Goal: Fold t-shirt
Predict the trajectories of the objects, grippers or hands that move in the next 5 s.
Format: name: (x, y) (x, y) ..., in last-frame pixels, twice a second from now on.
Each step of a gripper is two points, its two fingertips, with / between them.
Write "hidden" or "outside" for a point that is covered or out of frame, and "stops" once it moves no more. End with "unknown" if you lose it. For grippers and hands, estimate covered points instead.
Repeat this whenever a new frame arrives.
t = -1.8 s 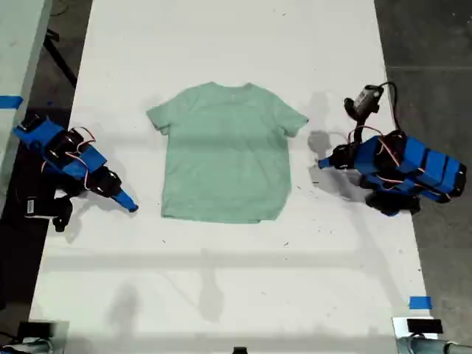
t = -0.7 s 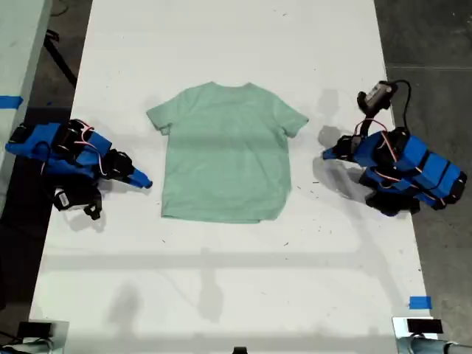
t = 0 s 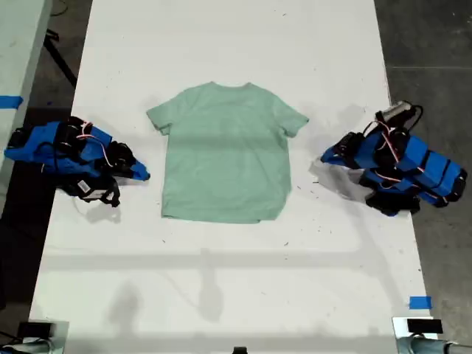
mint green t-shirt: (226, 152) (226, 152) (226, 152) (226, 152) (226, 152) (230, 152) (236, 152) (241, 150) (235, 151) stops
robot's left gripper: (146, 178)/(146, 178) (143, 152)/(143, 152) (146, 115)/(146, 115) (146, 102)/(154, 99) (146, 102)/(157, 98) (147, 101)/(158, 97) (147, 101)/(158, 97) (146, 102)/(157, 99) (146, 103)/(157, 99) (145, 105)/(156, 102) (147, 105)/(160, 100)
robot's right gripper: (324, 159)/(324, 158) (326, 137)/(326, 137) (321, 104)/(321, 104) (324, 97)/(306, 89) (320, 112)/(299, 106) (315, 121)/(296, 115) (316, 122)/(315, 122) (317, 103)/(316, 103) (272, 101)/(271, 101) (250, 116)/(237, 111) (298, 79)/(286, 73)

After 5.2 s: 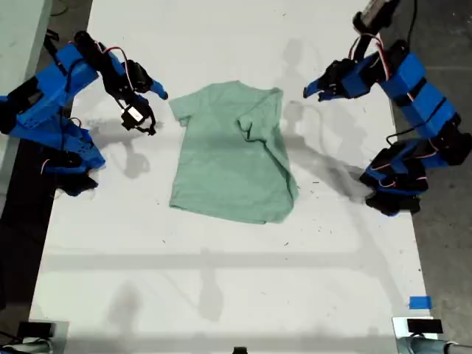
mint green t-shirt: (232, 152) (232, 152) (232, 152) (231, 150) (218, 142) (220, 145) stops
robot's left gripper: (150, 104)/(163, 100) (158, 99)/(173, 95) (169, 108)/(183, 106) (171, 105)/(175, 104) (164, 79)/(165, 79) (204, 87)/(204, 86) (233, 105)/(236, 105) (208, 82)/(222, 81) (185, 144)/(198, 147) (181, 172)/(194, 176) (179, 172)/(192, 175)
robot's right gripper: (319, 97)/(310, 93) (328, 121)/(320, 117) (328, 124)/(320, 121) (329, 125)/(322, 121) (332, 126)/(325, 123) (332, 131)/(325, 127) (332, 139)/(326, 135) (330, 145)/(324, 142) (314, 155)/(305, 154) (302, 160)/(290, 161) (293, 165)/(281, 168)

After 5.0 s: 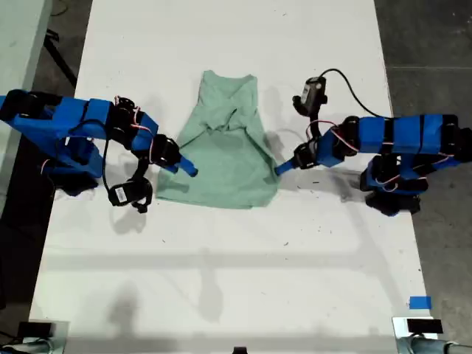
mint green t-shirt: (221, 146) (221, 146) (221, 146) (224, 145) (230, 148) (229, 149) (227, 149) (226, 148) (226, 148) (226, 148) (218, 149)
robot's left gripper: (179, 172)/(192, 175) (175, 169)/(188, 172) (174, 168)/(187, 170) (173, 167)/(185, 170) (172, 167)/(184, 169) (170, 167)/(182, 169) (168, 167)/(180, 170) (167, 167)/(179, 169) (170, 170)/(182, 172) (172, 175)/(184, 176) (175, 174)/(176, 174)
robot's right gripper: (293, 165)/(281, 168) (288, 167)/(276, 170) (286, 169)/(281, 170) (284, 167)/(284, 167) (292, 159)/(291, 159) (278, 158)/(278, 158) (243, 167)/(243, 167) (244, 170)/(228, 171) (276, 143)/(263, 144) (295, 144)/(284, 143) (297, 145)/(288, 145)

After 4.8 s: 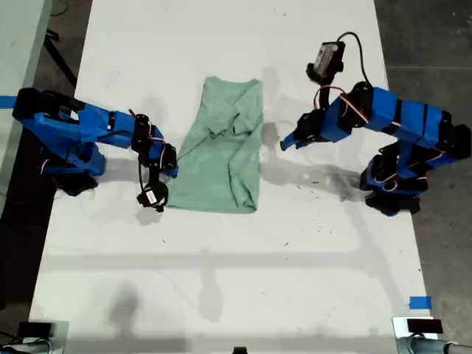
mint green t-shirt: (221, 149) (215, 149) (219, 148) (221, 148) (221, 148) (221, 148) (222, 148) (222, 148) (221, 163) (219, 183) (221, 174)
robot's left gripper: (172, 175)/(174, 175) (166, 168)/(166, 168) (187, 170)/(188, 170) (205, 181)/(206, 181) (191, 155)/(204, 158) (169, 179)/(181, 184) (176, 191)/(188, 196) (181, 200)/(190, 204) (184, 209)/(184, 209) (178, 237)/(179, 237) (190, 175)/(191, 176)
robot's right gripper: (296, 145)/(287, 144) (298, 147)/(290, 146) (298, 148)/(291, 147) (300, 150)/(293, 149) (297, 156)/(290, 156) (265, 186)/(251, 189) (250, 193)/(235, 197) (244, 203)/(238, 204) (247, 216)/(245, 216) (246, 243)/(244, 244) (242, 182)/(240, 182)

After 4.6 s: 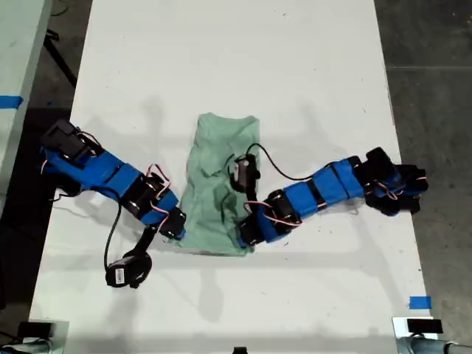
mint green t-shirt: (218, 187) (222, 170) (225, 154) (228, 141) (228, 141) (228, 141) (228, 141) (228, 141) (228, 141) (237, 124) (239, 120)
robot's left gripper: (177, 235)/(178, 236) (192, 159)/(193, 160) (195, 124)/(199, 124) (174, 68)/(188, 64) (153, 115)/(156, 115) (152, 170)/(152, 170) (154, 171)/(154, 171) (149, 165)/(149, 165) (150, 165)/(150, 165) (150, 164)/(150, 164) (150, 164)/(154, 163)
robot's right gripper: (245, 241)/(244, 241) (243, 171)/(242, 172) (252, 137)/(250, 137) (293, 85)/(276, 81) (326, 128)/(316, 125) (325, 170)/(325, 170) (278, 148)/(278, 148) (227, 143)/(227, 143) (227, 138)/(226, 138) (250, 97)/(249, 97) (284, 116)/(284, 116)

